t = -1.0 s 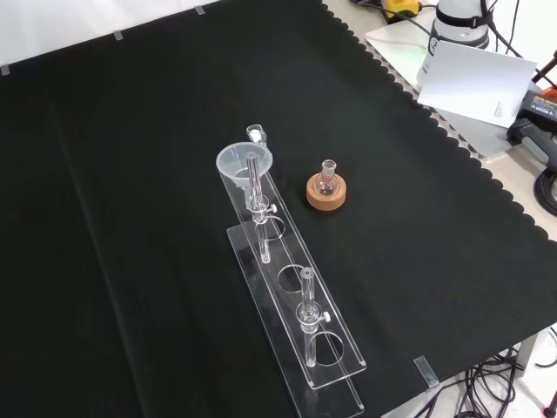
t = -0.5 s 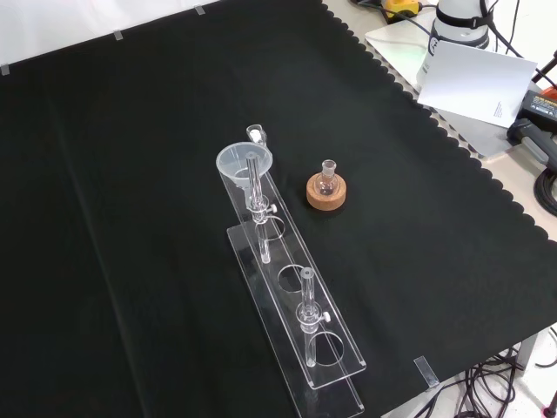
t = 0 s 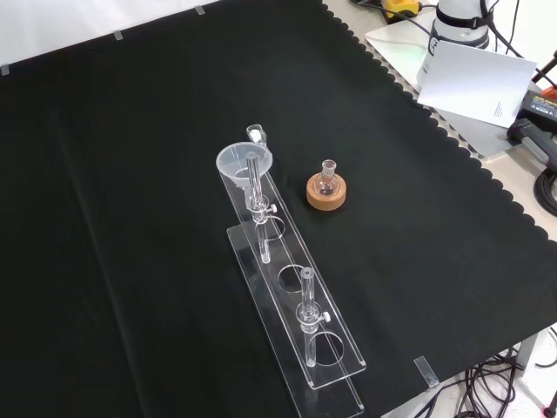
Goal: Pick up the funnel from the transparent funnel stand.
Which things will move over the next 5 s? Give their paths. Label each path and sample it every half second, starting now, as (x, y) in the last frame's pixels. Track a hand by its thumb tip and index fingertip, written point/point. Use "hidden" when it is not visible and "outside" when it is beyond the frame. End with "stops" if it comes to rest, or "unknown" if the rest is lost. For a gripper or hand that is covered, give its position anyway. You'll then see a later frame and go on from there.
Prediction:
white five-fingered robot hand: outside outside outside (317, 37)/(210, 23) (324, 58)/(215, 48) (323, 83)/(215, 77) (313, 103)/(208, 98) (301, 124)/(196, 120) (289, 145)/(184, 143) (295, 156)/(193, 158) (298, 166)/(199, 170)

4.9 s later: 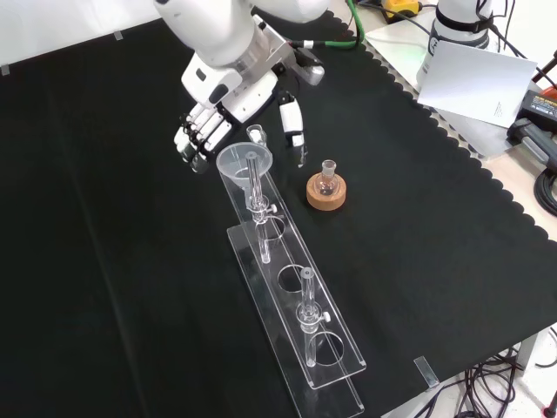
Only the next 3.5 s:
translucent plastic funnel: (245, 167) (245, 167) (245, 167) (245, 167) (246, 167) (247, 166) (249, 151) (249, 127)
white five-fingered robot hand: (299, 165)/(199, 170) (294, 171)/(197, 172) (291, 173)/(195, 170) (289, 174)/(196, 174) (288, 174)/(202, 176) (286, 174)/(207, 178) (289, 160)/(212, 161) (290, 137)/(212, 134)

